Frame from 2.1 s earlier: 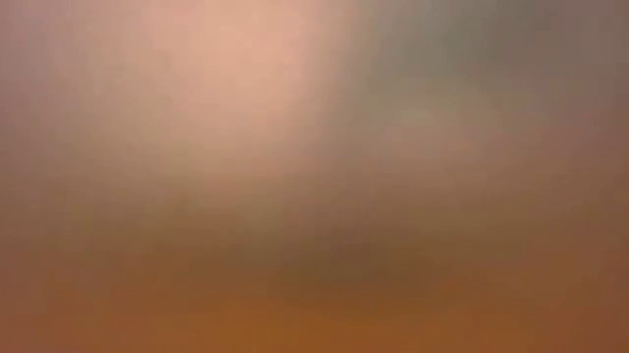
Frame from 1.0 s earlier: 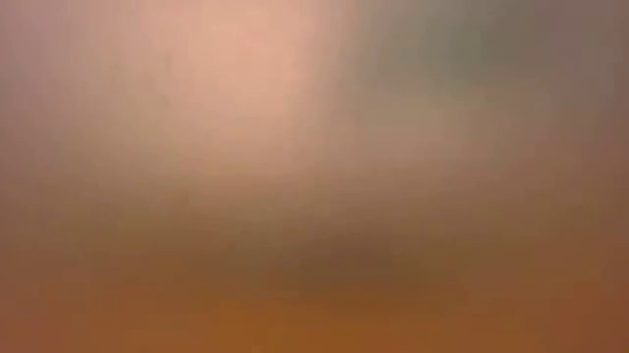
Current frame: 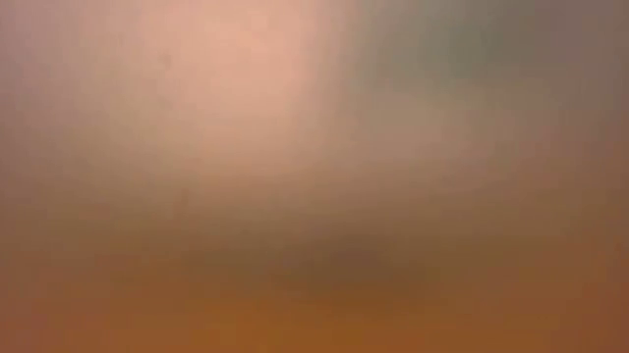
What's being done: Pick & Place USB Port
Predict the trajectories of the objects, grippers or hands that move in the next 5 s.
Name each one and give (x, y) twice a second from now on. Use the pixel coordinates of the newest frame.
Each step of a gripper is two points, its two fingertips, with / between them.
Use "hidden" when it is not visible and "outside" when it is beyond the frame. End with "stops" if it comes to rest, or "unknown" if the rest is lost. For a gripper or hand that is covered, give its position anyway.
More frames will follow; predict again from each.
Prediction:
robot's left gripper: outside outside (19, 29)/(18, 29) (142, 66)/(143, 66) (153, 109)/(154, 109) (154, 123)/(155, 122) (156, 121)/(157, 120) (146, 138)/(146, 138) (150, 135)/(150, 134) (150, 131)/(150, 130) (151, 129)/(151, 128)
robot's right gripper: (320, 91)/(337, 82) (320, 91)/(337, 82) (320, 90)/(337, 82) (332, 86)/(349, 76) (337, 125)/(348, 137) (357, 160)/(371, 166) (326, 121)/(330, 129) (349, 194)/(348, 190) (346, 204)/(345, 200) (352, 221)/(351, 217) (332, 205)/(331, 200)

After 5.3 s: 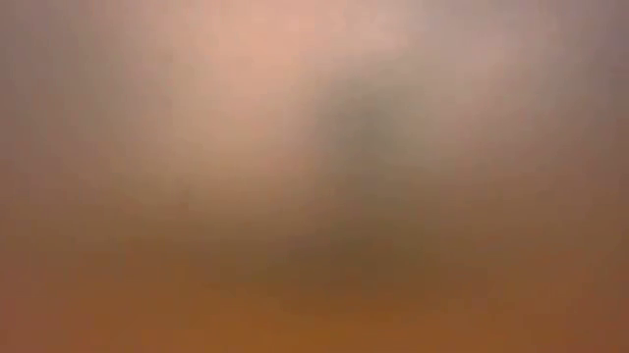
robot's left gripper: (151, 128)/(151, 127) (151, 128)/(151, 127) (151, 128)/(151, 127) (151, 128)/(151, 127) (151, 128)/(151, 126) (150, 129)/(150, 128) (145, 131)/(145, 130) (144, 132)/(144, 131) (144, 133)/(143, 132) stops
robot's right gripper: (331, 205)/(331, 200) (335, 208)/(335, 204) (335, 225)/(335, 221) (343, 216)/(343, 216) (322, 125)/(322, 125) outside outside outside (334, 70)/(334, 70) (320, 20)/(320, 31) outside

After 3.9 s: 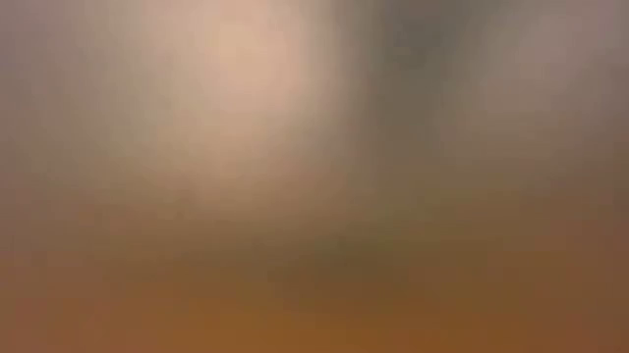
robot's right gripper: (330, 59)/(330, 59) (337, 40)/(337, 42) outside/(295, 21) outside (437, 73)/(442, 78) (523, 153)/(531, 150) (595, 195)/(608, 191) outside outside (514, 199)/(515, 200) (472, 194)/(473, 195)

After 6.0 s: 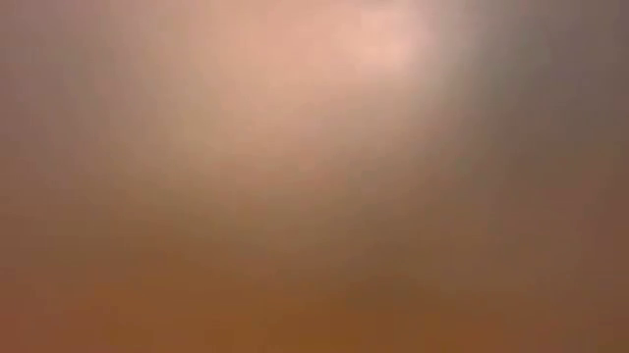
robot's left gripper: (145, 129)/(144, 128) (143, 134)/(143, 133) (138, 129)/(139, 129) (172, 58)/(174, 59) (202, 73)/(204, 75) (198, 64)/(206, 68) (194, 56)/(224, 68) (197, 56)/(220, 69) (197, 58)/(219, 67) (196, 54)/(217, 65) (189, 41)/(208, 51)
robot's right gripper: (487, 239)/(501, 241) (407, 158)/(409, 159) (325, 70)/(328, 72) (302, 53)/(305, 52) (261, 52)/(264, 51) (268, 56)/(271, 55) (266, 56)/(269, 55) (268, 66)/(270, 65) (264, 51)/(267, 50) (259, 43)/(262, 42) (255, 25)/(257, 23)

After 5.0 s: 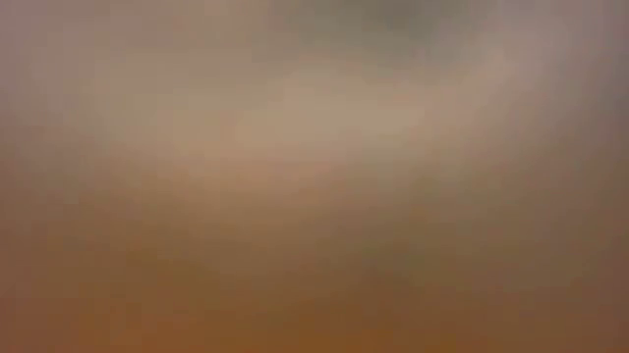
robot's left gripper: (189, 41)/(208, 51) (184, 45)/(203, 52) (193, 45)/(195, 46) outside outside (75, 50)/(72, 41) outside outside outside outside outside
robot's right gripper: (255, 25)/(257, 23) outside outside outside (282, 17)/(299, 7) (291, 32)/(307, 21) (295, 39)/(311, 28) stops

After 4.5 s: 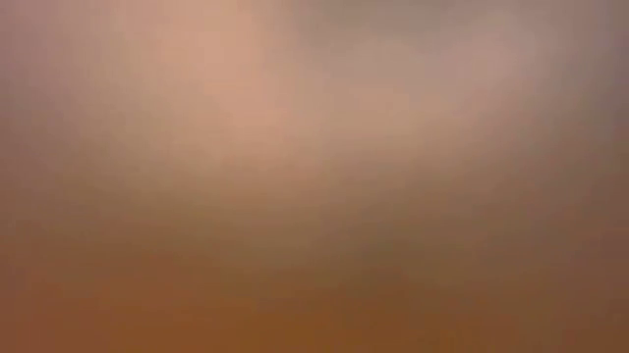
robot's right gripper: (295, 41)/(311, 30) (295, 41)/(311, 30) (295, 42)/(311, 31) (295, 42)/(311, 31) (295, 42)/(311, 31) (295, 42)/(311, 31) (295, 42)/(311, 31) (291, 44)/(307, 33) (208, 30)/(209, 31) (125, 29)/(125, 29) (3, 41)/(3, 41)

